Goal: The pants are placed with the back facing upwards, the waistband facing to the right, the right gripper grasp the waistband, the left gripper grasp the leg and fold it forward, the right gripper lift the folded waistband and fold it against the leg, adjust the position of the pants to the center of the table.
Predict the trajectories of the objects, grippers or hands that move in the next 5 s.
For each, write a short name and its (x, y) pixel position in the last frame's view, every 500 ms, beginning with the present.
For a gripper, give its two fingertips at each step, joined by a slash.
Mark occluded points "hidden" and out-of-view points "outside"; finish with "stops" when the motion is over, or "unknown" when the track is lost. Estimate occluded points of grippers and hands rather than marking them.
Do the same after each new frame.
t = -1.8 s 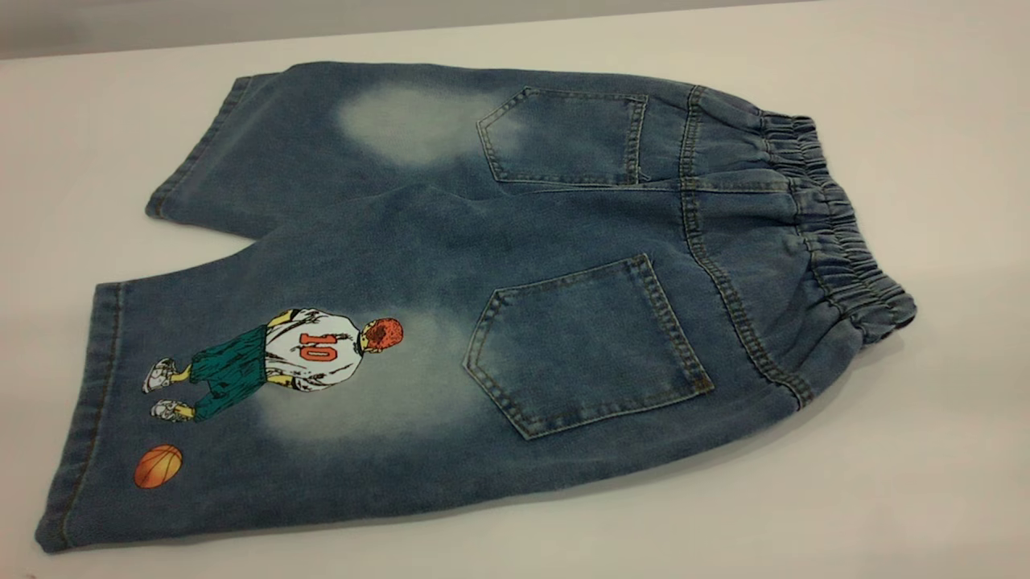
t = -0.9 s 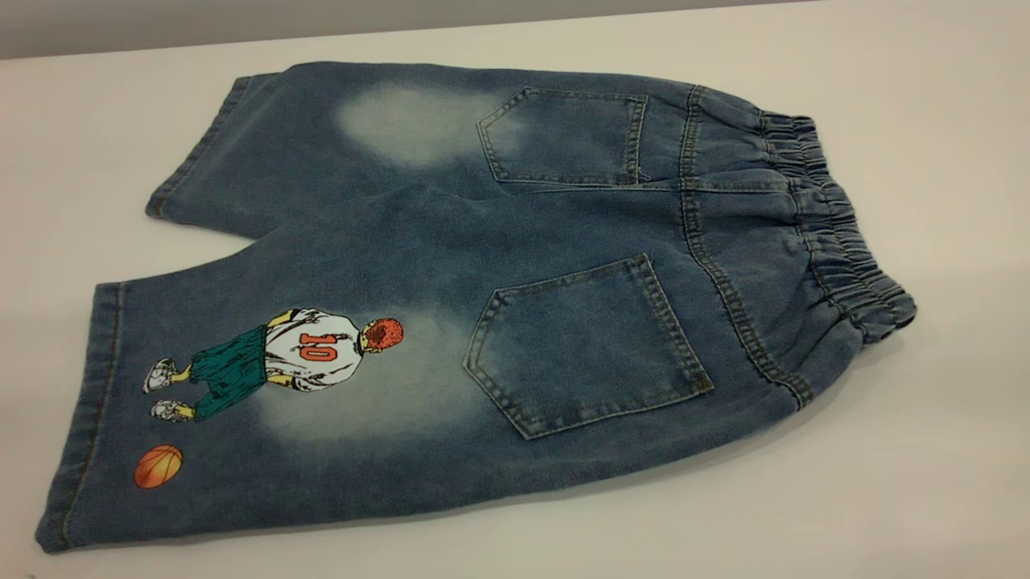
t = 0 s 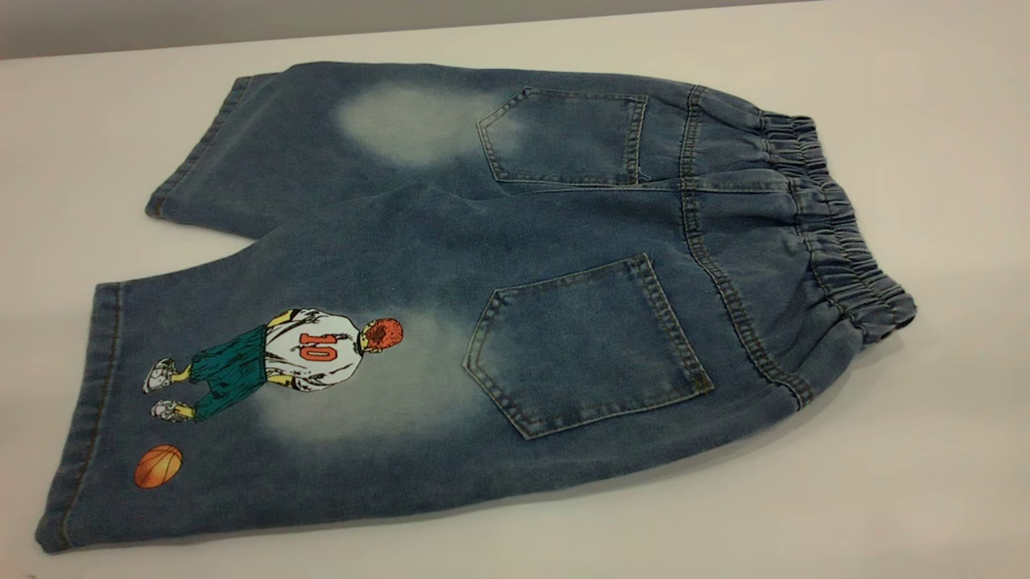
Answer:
robot's left gripper: outside outside outside outside (70, 10)/(99, 7) outside outside outside outside (83, 11)/(111, 9) (61, 315)/(82, 331)
robot's right gripper: outside outside outside outside (929, 250)/(985, 274) (865, 246)/(901, 282) (863, 280)/(894, 317) (853, 298)/(883, 336) (833, 281)/(861, 319) (848, 289)/(859, 304) (842, 269)/(843, 272)

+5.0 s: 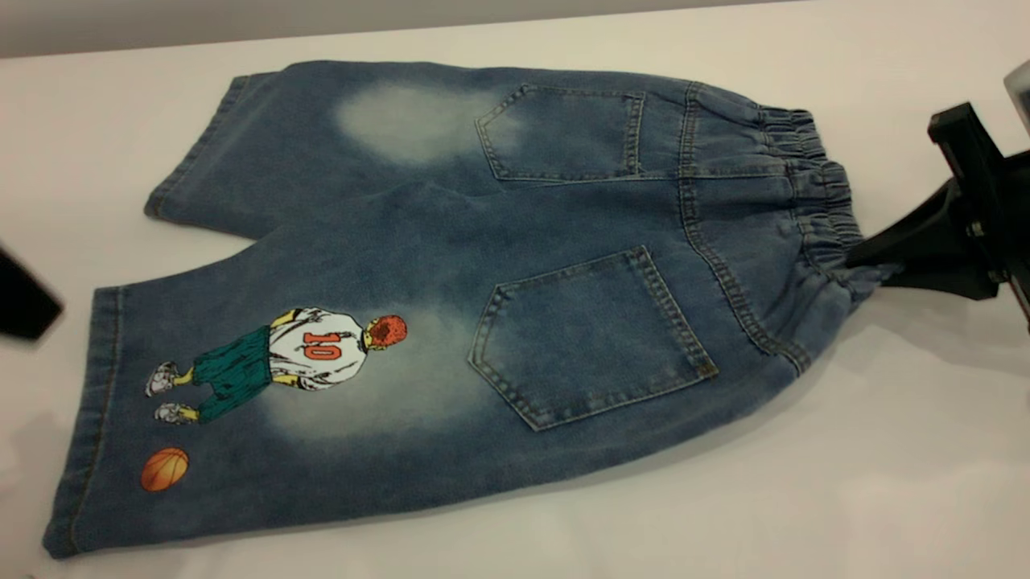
blue denim shorts: (462, 291) (462, 291) (462, 291) (462, 291) (462, 291) (462, 291) (457, 295) (448, 302) (443, 317) (472, 254) (497, 195)
robot's left gripper: (61, 315)/(82, 331) (48, 463)/(78, 504) (73, 484)/(103, 532) (95, 513)/(119, 565) (98, 511)/(123, 562) (99, 522)/(124, 568) (107, 548)/(117, 567) (100, 492)/(107, 505) (40, 447)/(47, 463) outside (60, 59)/(74, 72)
robot's right gripper: (842, 269)/(843, 272) (832, 255)/(834, 258) (831, 255)/(833, 258) (831, 254)/(833, 258) (830, 253)/(833, 258) (830, 253)/(833, 259) (821, 239)/(824, 246) (816, 249)/(818, 257) (864, 249)/(866, 258) (922, 198)/(923, 209) (929, 121)/(929, 132)

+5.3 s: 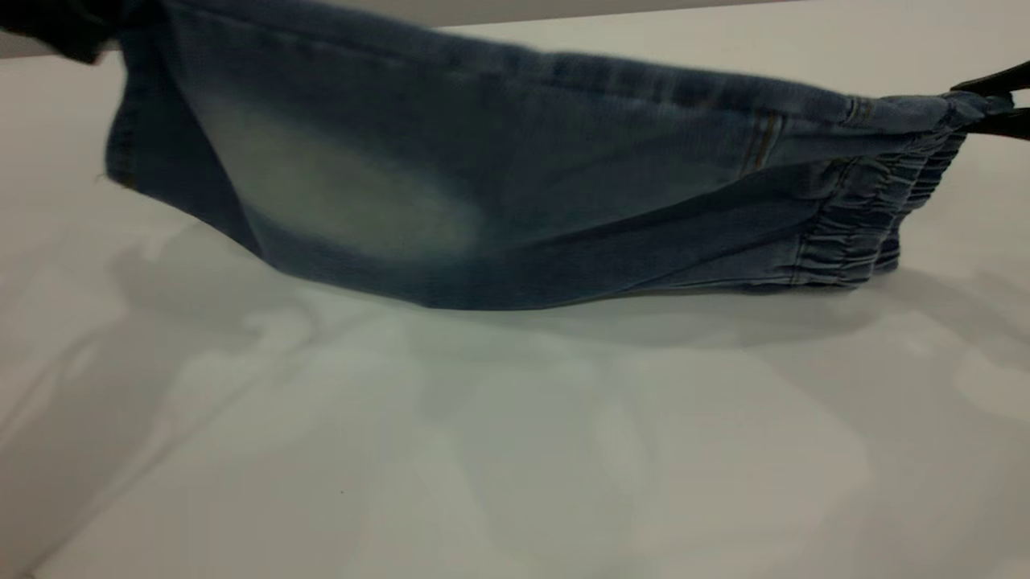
robot's left gripper: (142, 24)/(155, 35) (236, 42)/(246, 51) (254, 46)/(264, 55) (239, 39)/(249, 47) (214, 14)/(242, 40) (204, 22)/(245, 52) (236, 40)/(275, 71) (303, 36)/(340, 69) (307, 38)/(344, 70) (303, 43)/(341, 76) (326, 44)/(364, 75)
robot's right gripper: (941, 106)/(942, 116) (863, 131)/(865, 139) (855, 108)/(858, 116) (857, 108)/(859, 117) (859, 109)/(862, 117) (854, 81)/(860, 107) (828, 55)/(847, 134) (798, 165)/(836, 239) (780, 204)/(817, 270) (780, 215)/(810, 276) (813, 249)/(818, 256)

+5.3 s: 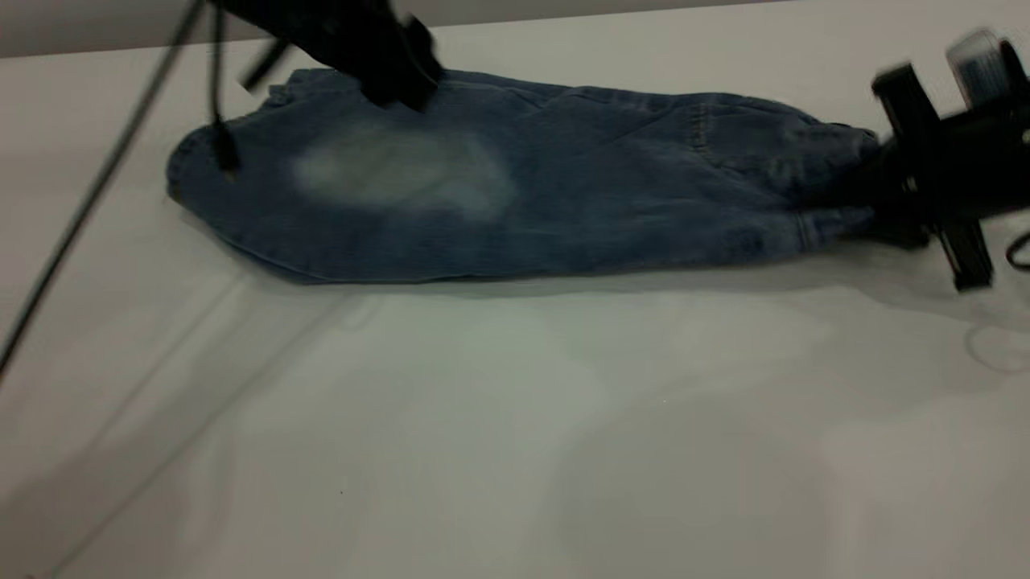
blue denim shorts: (517, 177) (528, 177) (547, 190) (550, 196) (550, 192) (535, 196) (527, 204) (520, 212) (508, 212) (496, 216) (479, 227)
robot's left gripper: (421, 74)/(456, 107) (582, 195)/(609, 225) (681, 211)/(713, 238) (593, 174)/(625, 201) (507, 216)/(535, 245) (557, 231)/(585, 262) (501, 79)/(533, 108) outside outside outside outside
robot's right gripper: (783, 217)/(787, 225) (760, 9)/(761, 19) outside outside outside outside outside (620, 21)/(623, 30) (487, 95)/(493, 99) (424, 165)/(442, 172) (327, 40)/(376, 83)

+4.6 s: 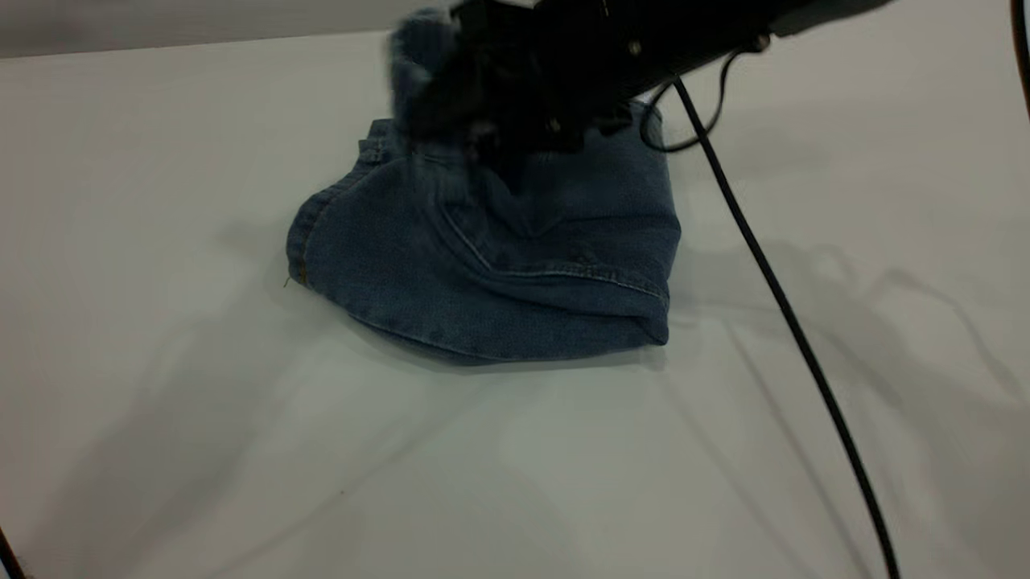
blue denim shorts: (492, 217) (475, 230) (475, 230) (475, 230) (472, 231) (477, 236) (496, 253) (501, 254) stops
robot's right gripper: (407, 145)/(440, 158) (314, 8)/(366, 60) (343, 101)/(407, 133) (425, 190)/(481, 220) (324, 211)/(361, 262) (340, 251)/(383, 297) (397, 327)/(457, 356) (372, 208)/(434, 235) outside outside outside

